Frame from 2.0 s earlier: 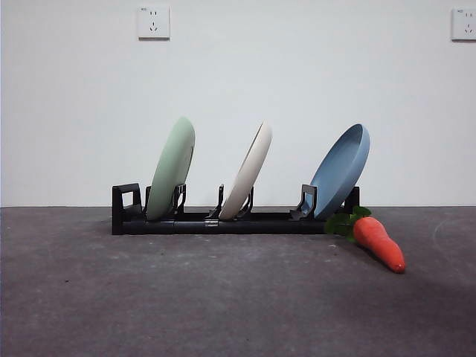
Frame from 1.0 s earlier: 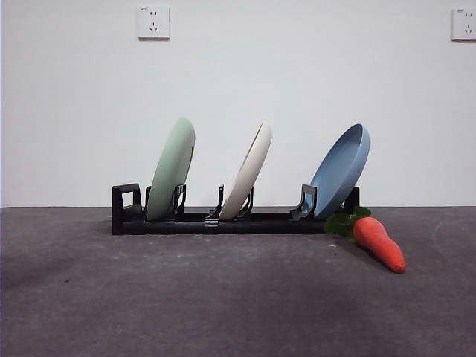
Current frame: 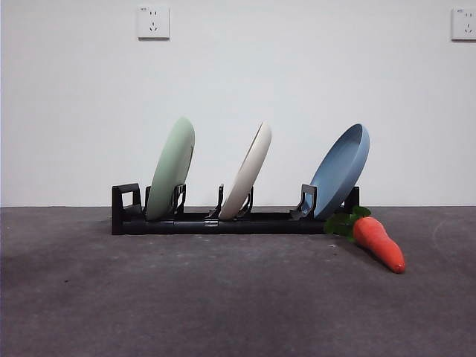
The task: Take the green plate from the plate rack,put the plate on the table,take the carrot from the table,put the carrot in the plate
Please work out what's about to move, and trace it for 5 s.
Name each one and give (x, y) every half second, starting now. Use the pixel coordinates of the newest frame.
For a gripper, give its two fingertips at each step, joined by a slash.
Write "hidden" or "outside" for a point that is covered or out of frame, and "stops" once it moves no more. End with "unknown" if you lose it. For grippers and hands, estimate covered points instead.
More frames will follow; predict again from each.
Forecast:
green plate: (171, 169) (171, 169) (171, 169) (171, 169) (169, 149) (160, 70) (184, 96) (222, 236) (222, 248) stops
left gripper: outside (112, 54)/(152, 20) (158, 133)/(197, 120) (178, 142)/(190, 136) (183, 123)/(186, 120) (176, 35)/(179, 31) (202, 90)/(206, 86) (237, 253)/(230, 238) (239, 278)/(215, 259) outside outside
right gripper: outside outside outside outside outside outside outside outside outside (416, 36)/(474, 87) (374, 136)/(436, 158)

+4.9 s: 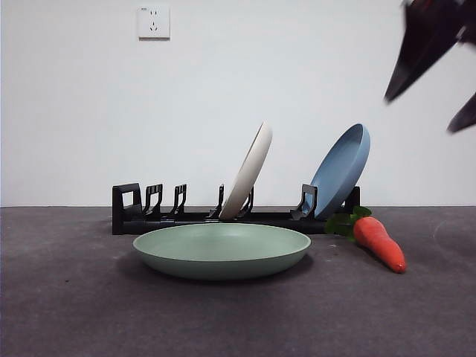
orange carrot with green leaves: (369, 238) (369, 238) (368, 236) (299, 154) (224, 205) (223, 226) (221, 236) stops
right gripper: (387, 101)/(449, 131) (342, 221)/(402, 223) (356, 240)/(387, 234) (286, 158)/(316, 153) (214, 210)/(245, 204) (205, 228)/(252, 225) (215, 151)/(275, 161) (385, 44)/(424, 22) outside outside outside

